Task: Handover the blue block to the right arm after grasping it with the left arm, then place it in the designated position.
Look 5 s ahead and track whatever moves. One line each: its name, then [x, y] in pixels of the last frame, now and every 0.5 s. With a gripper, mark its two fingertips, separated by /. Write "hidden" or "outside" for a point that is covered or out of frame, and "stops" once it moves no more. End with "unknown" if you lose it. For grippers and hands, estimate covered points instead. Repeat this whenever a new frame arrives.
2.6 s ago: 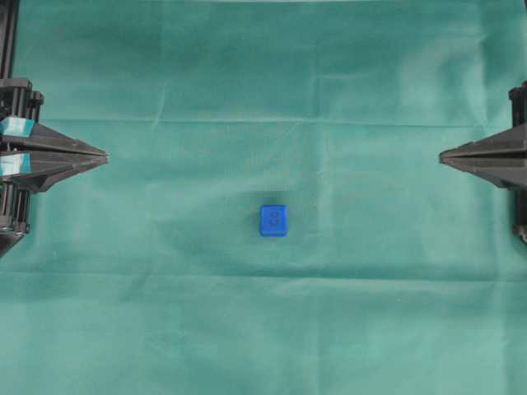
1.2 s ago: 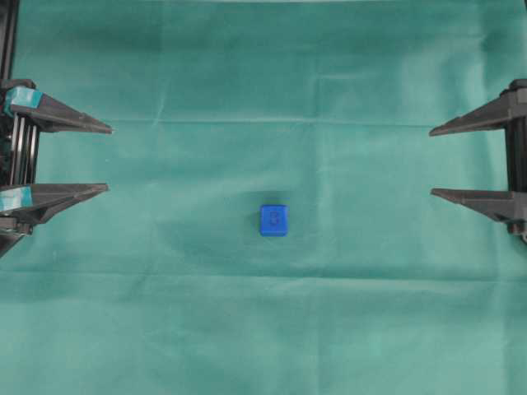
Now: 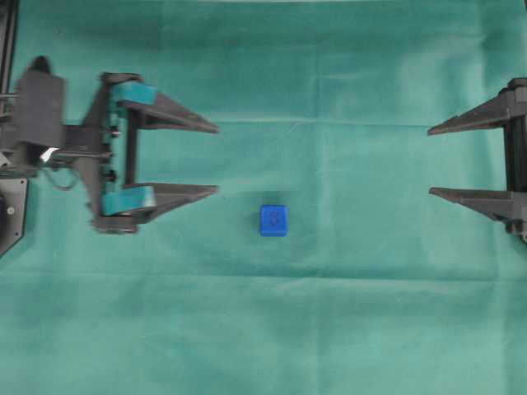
robot's left gripper: [226, 118]/[222, 198] [287, 120]/[286, 202] [289, 143]/[290, 217] [291, 153]/[293, 226] [292, 154]/[293, 227] [292, 154]/[293, 227] [296, 166]/[297, 235] [300, 190]/[301, 251] [296, 198]/[297, 255] [293, 206]/[294, 256] [294, 218]/[294, 244]
robot's right gripper: [440, 200]/[432, 126] [438, 200]/[430, 126] [437, 201]/[429, 126] [436, 201]/[428, 127] [435, 201]/[427, 127] [435, 202]/[427, 127] [435, 202]/[426, 127] [431, 203]/[423, 130] stops

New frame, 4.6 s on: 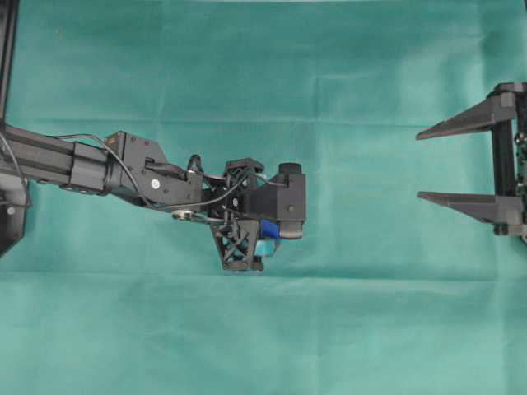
blue block: [273, 221] [274, 220] [274, 216] [277, 208] [276, 198] [275, 193] [275, 193] [275, 192] [274, 186] [255, 174] [245, 168]
robot's left gripper: [294, 213]/[295, 249] [293, 218]/[294, 244] [296, 205]/[296, 233] [299, 196]/[300, 227] [298, 180]/[298, 214] [297, 178]/[297, 213] [296, 178]/[296, 213] [297, 178]/[297, 213] [298, 172]/[297, 208] [277, 155]/[276, 194] [267, 150]/[265, 189]

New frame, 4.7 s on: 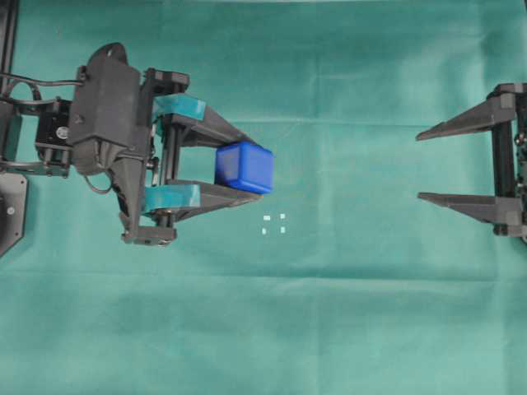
robot's right gripper: [428, 205]/[420, 132] [428, 205]/[420, 131] [429, 206]/[422, 128] [427, 201]/[431, 132] [424, 189]/[435, 141] [424, 189]/[436, 142] [424, 189]/[437, 142] [421, 190]/[434, 142] [379, 193]/[381, 146] [308, 202]/[299, 157] [245, 201]/[225, 159]

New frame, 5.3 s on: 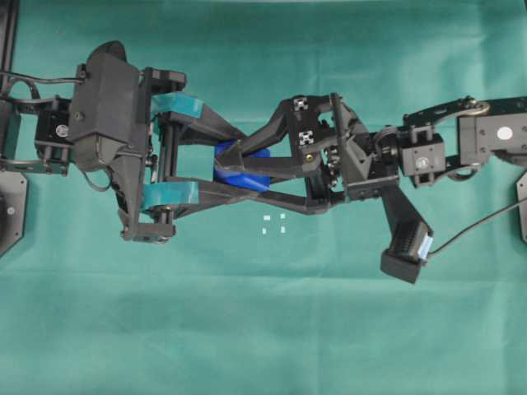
blue block: [242, 165] [243, 163] [244, 161] [245, 157] [270, 154] [306, 151] [318, 152] [319, 160] [319, 157] stops
robot's left gripper: [264, 147]/[263, 187] [264, 145]/[262, 184] [264, 145]/[262, 184] [263, 125]/[261, 208] [253, 123]/[250, 205] [222, 121]/[218, 203] stops
robot's right gripper: [240, 201]/[220, 159] [241, 184]/[225, 162] [241, 183]/[225, 161] [241, 181]/[225, 158] [260, 179]/[247, 156] [310, 172]/[302, 148] [312, 174]/[303, 144] [313, 191]/[304, 139] [312, 189]/[307, 136] stops

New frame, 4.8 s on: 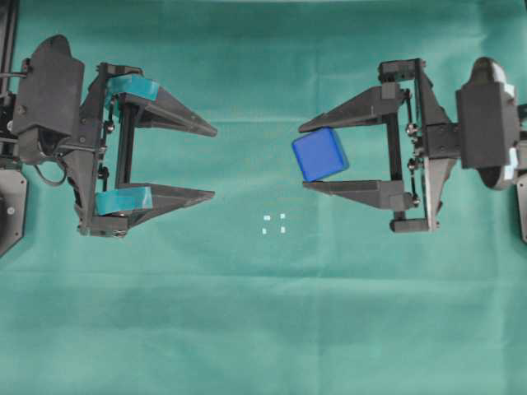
blue block: [320, 154] [321, 153] [322, 153] [332, 157] [343, 161] [343, 167] [316, 194] [291, 213] [274, 218] [266, 223] [264, 223]
robot's right gripper: [312, 188]/[308, 135] [313, 188]/[309, 135] [313, 187]/[309, 134] [319, 183]/[319, 134] [334, 192]/[338, 146] [329, 196]/[333, 151] [303, 223]/[305, 181] [281, 241]/[282, 203] [265, 244]/[267, 208] [256, 249]/[257, 215] [255, 250]/[256, 215]

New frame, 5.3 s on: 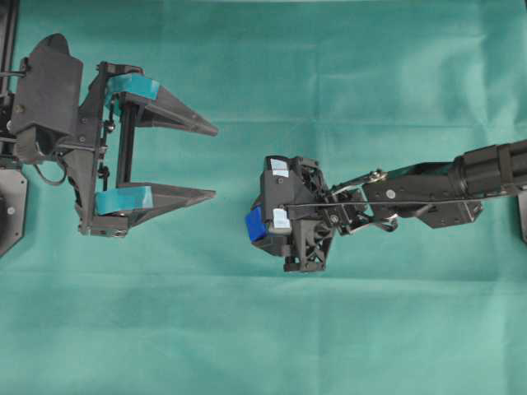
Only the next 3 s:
blue block: [263, 223] [263, 223] [263, 223] [268, 220] [274, 218] stops
robot's right gripper: [254, 250]/[255, 215] [254, 249]/[255, 215] [254, 250]/[255, 214] [252, 258]/[254, 205] [252, 253]/[255, 200] [260, 224]/[265, 163] [285, 191]/[295, 122]

